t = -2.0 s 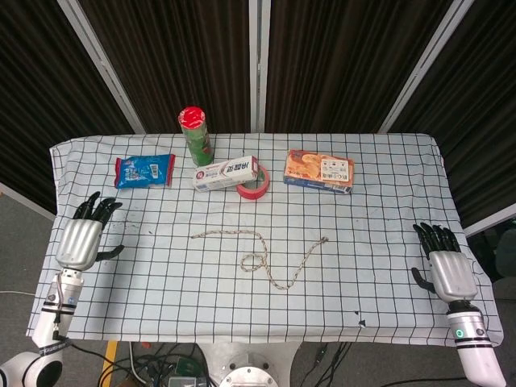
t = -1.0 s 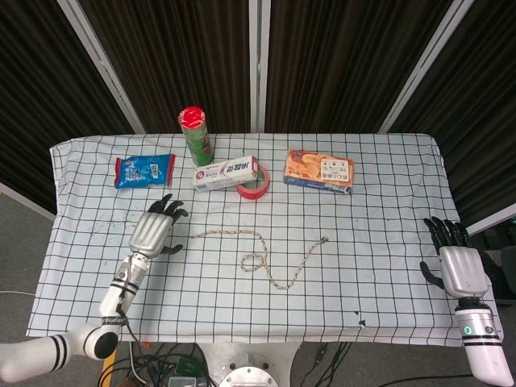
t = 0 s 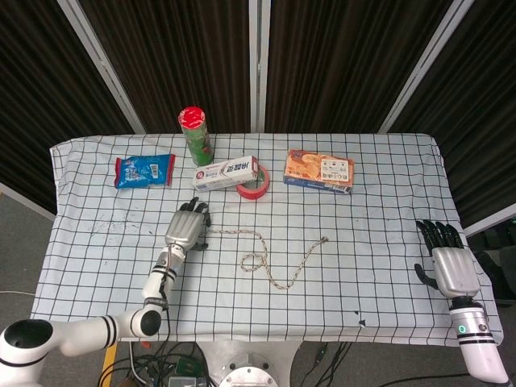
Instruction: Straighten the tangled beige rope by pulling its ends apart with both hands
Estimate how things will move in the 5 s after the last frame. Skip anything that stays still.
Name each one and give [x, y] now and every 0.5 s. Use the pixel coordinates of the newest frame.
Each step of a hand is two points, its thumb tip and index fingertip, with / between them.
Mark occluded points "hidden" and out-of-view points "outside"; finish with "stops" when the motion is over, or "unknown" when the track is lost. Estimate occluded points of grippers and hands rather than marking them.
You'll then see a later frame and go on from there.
left robot hand: [207, 245]/[209, 226] [206, 237]/[208, 226] [205, 237]/[206, 228] [206, 237]/[207, 228] [207, 234]/[207, 228] [207, 234]/[207, 228] [209, 234]/[208, 228] [208, 231]/[206, 227] stops
right robot hand: [416, 264]/[416, 221] [415, 263]/[415, 220] [416, 263]/[416, 219] [417, 263]/[416, 220] [417, 263]/[417, 220] [417, 263]/[418, 221] [414, 263]/[414, 221] [411, 264]/[411, 222] [412, 263]/[411, 220] [391, 263]/[385, 222] [350, 257]/[338, 225]

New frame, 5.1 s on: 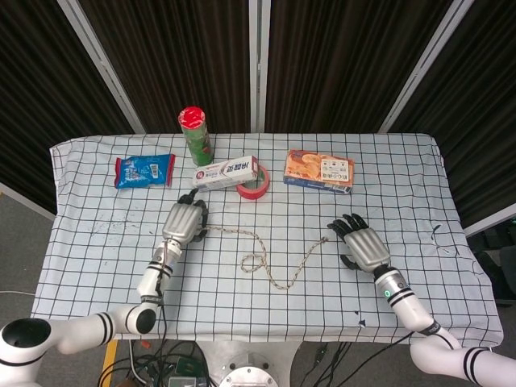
left robot hand: [206, 231]/[204, 226] [204, 229]/[202, 225] [203, 228]/[200, 225] [201, 228]/[199, 224] [200, 227]/[198, 224] [200, 227]/[197, 224] [199, 227]/[196, 224] [197, 226]/[194, 223] [191, 225]/[188, 222] [180, 224]/[177, 221] [171, 224]/[168, 222]
right robot hand: [341, 256]/[327, 226] [326, 255]/[313, 233] [318, 254]/[309, 239] [315, 252]/[309, 242] [314, 251]/[311, 245] [314, 251]/[312, 247] [315, 250]/[313, 246] [320, 249]/[319, 245] [334, 251]/[333, 247] [353, 254]/[352, 250] [371, 255]/[370, 251]

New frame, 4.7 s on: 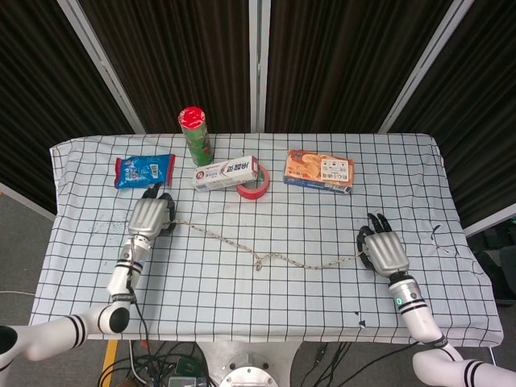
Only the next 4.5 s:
beige rope: [263, 256] [269, 254] [275, 250] [275, 246] [274, 249] [273, 254] [276, 254] stops
left robot hand: [174, 223]/[172, 221] [169, 225]/[166, 222] [162, 227]/[158, 224] [157, 229]/[154, 226] [156, 231]/[153, 228] [153, 229]/[151, 218] [143, 224]/[142, 200] [130, 224]/[125, 192] [116, 228]/[107, 187] [98, 255]/[89, 205]
right robot hand: [361, 255]/[360, 251] [377, 256]/[377, 252] [390, 257]/[390, 253] [393, 259]/[393, 255] [391, 261]/[391, 257] [390, 262]/[390, 258] [392, 262]/[390, 254] [408, 262]/[406, 239] [437, 263]/[440, 220] [445, 279]/[450, 234]

